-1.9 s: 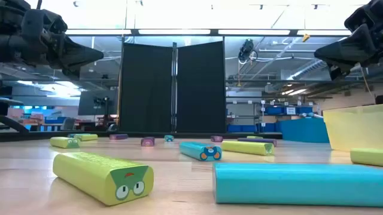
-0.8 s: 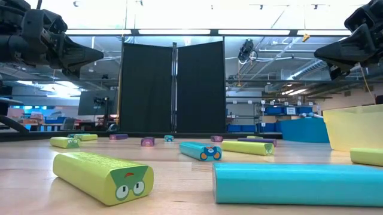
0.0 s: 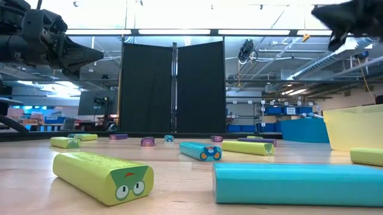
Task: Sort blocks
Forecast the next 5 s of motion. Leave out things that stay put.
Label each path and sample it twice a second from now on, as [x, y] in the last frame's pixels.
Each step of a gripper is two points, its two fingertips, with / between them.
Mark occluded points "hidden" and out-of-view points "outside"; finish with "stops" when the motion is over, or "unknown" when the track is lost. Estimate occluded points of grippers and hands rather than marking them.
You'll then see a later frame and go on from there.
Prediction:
purple block: [257, 142] [257, 142] [257, 142] [257, 142] [257, 142] [257, 142] [257, 142] [252, 140] [247, 137] [204, 111] [94, 51]
robot's left gripper: [102, 55]/[102, 55] [102, 38]/[101, 38] [99, 38]/[99, 38] [99, 39]/[99, 39] [99, 46]/[99, 45] [101, 50]/[100, 50] [101, 51]/[101, 50] [101, 51]/[101, 50] [101, 49]/[101, 49] [101, 49]/[101, 49] [95, 5]/[95, 5]
robot's right gripper: [311, 9]/[310, 11] [287, 43]/[287, 46] [253, 9]/[252, 12] [212, 20]/[211, 22] [237, 104]/[240, 105] [253, 132]/[259, 129] [252, 135]/[258, 133] [251, 153]/[258, 147] [252, 153]/[255, 151] [199, 108]/[203, 109] [74, 45]/[84, 53]

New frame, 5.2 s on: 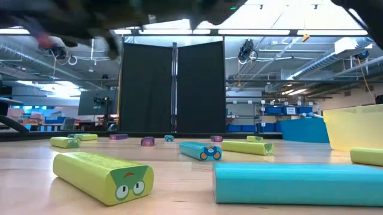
purple block: [35, 30] hidden hidden hidden [41, 43] [120, 54] [122, 54] [125, 54] [127, 55] [127, 53] [125, 51]
robot's left gripper: outside outside outside outside [89, 18]/[87, 15] [106, 46]/[102, 35] [114, 50]/[109, 31] [121, 57]/[118, 38] [126, 59]/[125, 46] [126, 55]/[126, 49] [126, 53]/[125, 47]
robot's right gripper: outside/[17, 22] outside outside outside [40, 40]/[54, 46] [114, 57]/[122, 55] [123, 59]/[129, 55] [121, 57]/[128, 53] [120, 57]/[127, 53] [120, 56]/[127, 53] [117, 54]/[139, 43]

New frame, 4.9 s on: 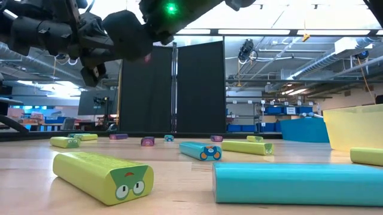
purple block: [127, 51] [115, 50] [71, 62] hidden hidden hidden hidden hidden hidden hidden hidden
yellow-green block: [65, 143] [65, 143] [65, 143] [65, 143] [65, 143] [65, 143] [65, 143] [65, 143] [65, 143] [65, 143] [110, 116]
robot's left gripper: [127, 53]/[126, 47] [112, 52]/[109, 46] [66, 61]/[62, 54] outside outside outside [65, 11]/outside [93, 55]/[89, 47] [73, 117]/[58, 120] [77, 134]/[52, 140] [72, 150]/[59, 153]
robot's right gripper: [114, 55]/[135, 45] [120, 46]/[142, 34] [122, 54]/[140, 44] [139, 39]/[152, 29] [148, 48]/[159, 36] [144, 49]/[155, 38] [143, 64]/[152, 60] [203, 49]/[211, 56] [232, 22]/[237, 34] [234, 22]/[238, 33] outside/[238, 13]

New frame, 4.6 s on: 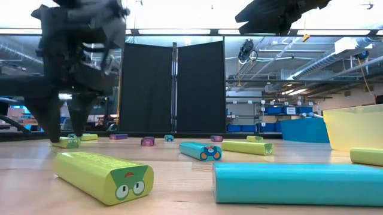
yellow-green block: [65, 143] [121, 109] [177, 76] [257, 56] [347, 65] [375, 93] [370, 123] [366, 148] stops
robot's left gripper: [78, 138]/[55, 144] [71, 150]/[62, 153] [126, 109]/[120, 110] [264, 55]/[268, 51] [365, 62]/[376, 56] [368, 87]/outside [326, 49]/[342, 35] [190, 11]/outside [143, 2]/outside outside outside
robot's right gripper: [234, 21]/[238, 33] outside/[239, 0] outside outside outside outside outside outside/[234, 1] [170, 71]/[184, 78] [159, 115]/[177, 116] [161, 133]/[180, 133]

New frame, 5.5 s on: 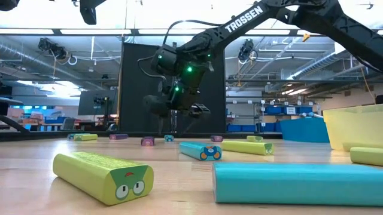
teal block: [169, 138] [169, 138] [169, 138] [169, 138] [169, 138] [169, 138] [169, 138] [167, 138] [165, 138] [167, 131] [178, 115]
robot's right gripper: [160, 135]/[178, 136] [157, 115]/[175, 114] [163, 89]/[183, 92] [151, 107]/[171, 113] [151, 127]/[177, 127] [155, 137]/[182, 137] [154, 144]/[179, 144] [156, 145]/[173, 145] [160, 145]/[168, 145] [160, 144]/[168, 144] [176, 117]/[184, 115]

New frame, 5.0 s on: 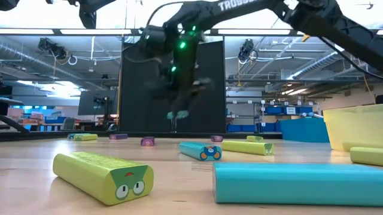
teal block: [178, 115] [220, 79] [290, 93] [306, 116] hidden hidden hidden hidden hidden hidden hidden
purple block: [148, 142] [148, 142] [148, 142] [148, 142] [148, 142] [148, 142] [148, 142] [148, 142] [147, 142] [145, 127] [142, 67]
robot's left gripper: outside outside outside [123, 12]/outside [135, 67]/[140, 59] [147, 102]/[161, 98] [138, 131]/[168, 130] [136, 146]/[171, 144] [134, 149]/[156, 149] [143, 143]/[151, 144] [124, 55]/[128, 52]
robot's right gripper: [176, 117]/[184, 115] [220, 84]/[226, 80] [292, 97]/[299, 94] [305, 107]/[318, 102] [266, 81]/[280, 81] [257, 54]/[270, 60] [253, 54]/[265, 59] stops

